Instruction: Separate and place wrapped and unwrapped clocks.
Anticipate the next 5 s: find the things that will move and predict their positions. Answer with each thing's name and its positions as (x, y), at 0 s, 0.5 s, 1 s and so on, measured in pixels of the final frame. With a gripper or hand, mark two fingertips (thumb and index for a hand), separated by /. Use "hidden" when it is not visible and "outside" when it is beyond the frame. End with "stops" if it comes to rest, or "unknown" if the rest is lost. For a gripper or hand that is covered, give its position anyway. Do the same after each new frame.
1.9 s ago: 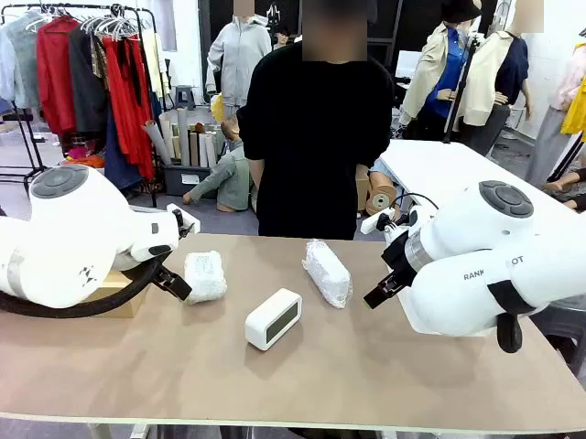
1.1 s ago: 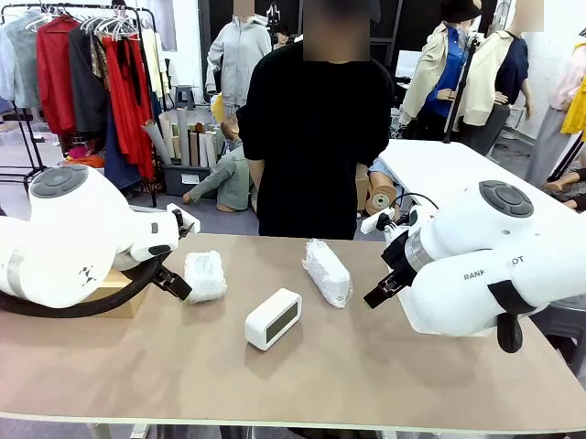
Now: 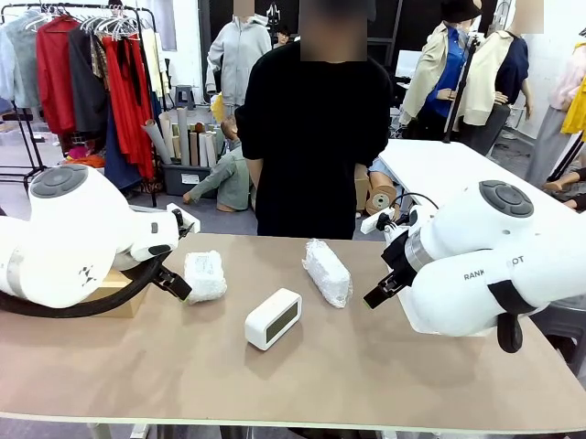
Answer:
robot's left gripper: (184, 297)/(155, 277) (186, 299)/(157, 279) (199, 295)/(175, 273) (180, 271)/(173, 242) (173, 263)/(173, 228) (176, 263)/(176, 229) (175, 246)/(178, 214) (159, 219)/(165, 188) (145, 204)/(152, 174) (143, 195)/(148, 173) (143, 192)/(149, 172)
robot's right gripper: (395, 281)/(368, 301) (392, 283)/(365, 303) (377, 287)/(351, 308) (378, 262)/(364, 283) (378, 245)/(374, 270) (378, 248)/(374, 273) (370, 231)/(371, 258) (375, 199)/(379, 224) (390, 181)/(398, 202) stops

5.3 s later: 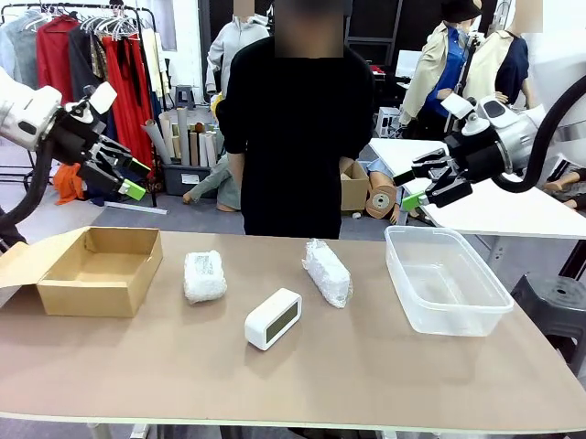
hand on the left: outside (240, 237)/(233, 245) (198, 198)/(194, 207) (255, 203)/(251, 219) (282, 230)/(280, 253) (282, 238)/(279, 262) (278, 239)/(275, 263) (276, 239)/(274, 263) (275, 238)/(273, 262) (277, 237)/(277, 262) (279, 236)/(277, 260)
robot's right gripper: (395, 182)/(404, 203) (396, 181)/(405, 202) (396, 182)/(405, 202) (396, 182)/(405, 202) (396, 182)/(405, 202) (396, 182)/(405, 202) (396, 182)/(405, 202) (396, 182)/(405, 202) (396, 182)/(405, 202) (386, 185)/(397, 206) (343, 215)/(366, 239)

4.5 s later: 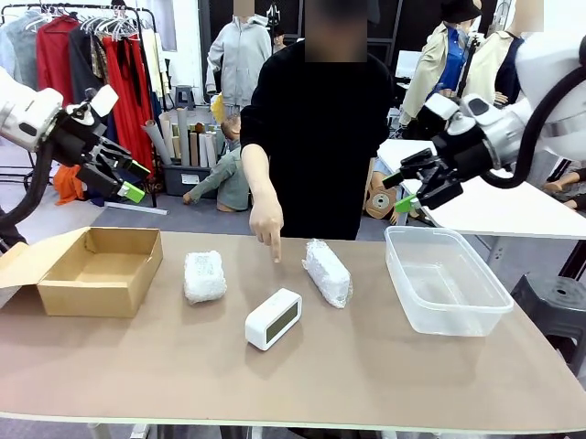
robot's right gripper: (386, 185)/(397, 206) (343, 215)/(366, 239) (311, 256)/(341, 279) (292, 254)/(320, 282) (288, 260)/(318, 287) (285, 265)/(314, 292) (272, 276)/(302, 300) (263, 291)/(293, 314) (261, 302)/(292, 324) (262, 311)/(288, 329) (267, 314)/(283, 326)

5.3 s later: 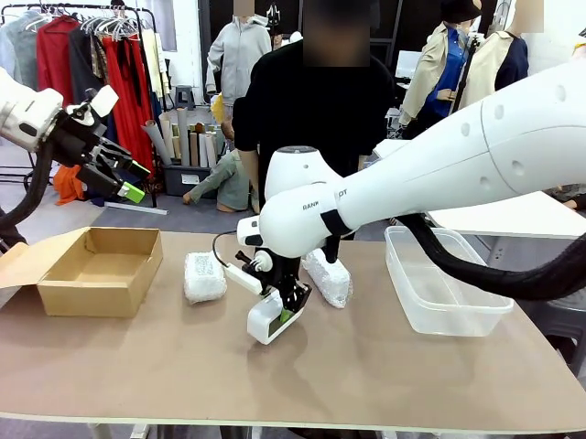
white digital clock: (276, 313) (279, 273) (280, 226) (284, 177) (289, 159) (289, 161) (289, 163) (290, 164) (332, 161) (359, 173) (379, 190)
robot's right gripper: (267, 308)/(283, 319) (269, 270)/(285, 282) (272, 219)/(283, 231) (276, 163)/(283, 177) (280, 152)/(287, 166) (280, 155)/(287, 168) (280, 155)/(287, 168) (280, 155)/(287, 168) (322, 150)/(325, 163) (363, 171)/(361, 185) (392, 192)/(384, 206)

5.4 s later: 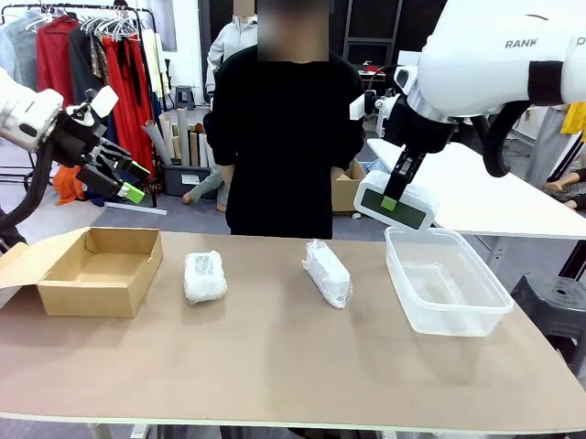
white digital clock: (396, 203) (395, 208) (418, 218) (455, 235) (465, 245) (458, 253) (457, 258) (454, 267) (451, 276) (447, 286) (446, 289)
robot's right gripper: (396, 192)/(388, 206) (394, 196)/(385, 209) (421, 207)/(409, 216) (460, 225)/(443, 231) (469, 238)/(449, 241) (465, 241)/(446, 244) (459, 250)/(440, 250) (459, 264)/(441, 264) (454, 277)/(436, 277) (451, 281)/(433, 281) (451, 282)/(433, 282)

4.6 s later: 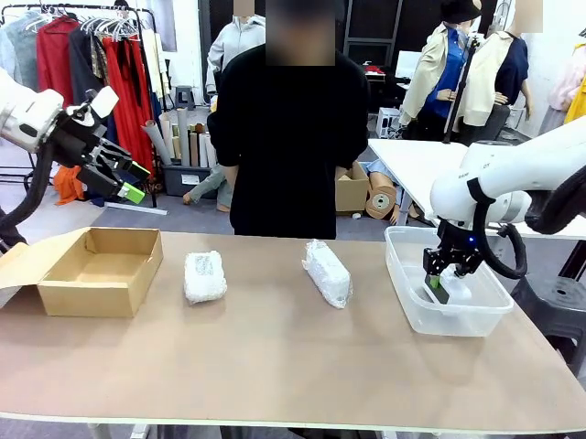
robot's right gripper: (451, 281)/(433, 281) (451, 282)/(433, 282) (452, 282)/(431, 282) (458, 278)/(425, 277) (458, 270)/(425, 270) (459, 261)/(427, 262) (460, 262)/(427, 264) (454, 259)/(425, 262) (433, 241)/(417, 247) (401, 214)/(404, 228) (399, 186)/(402, 198)

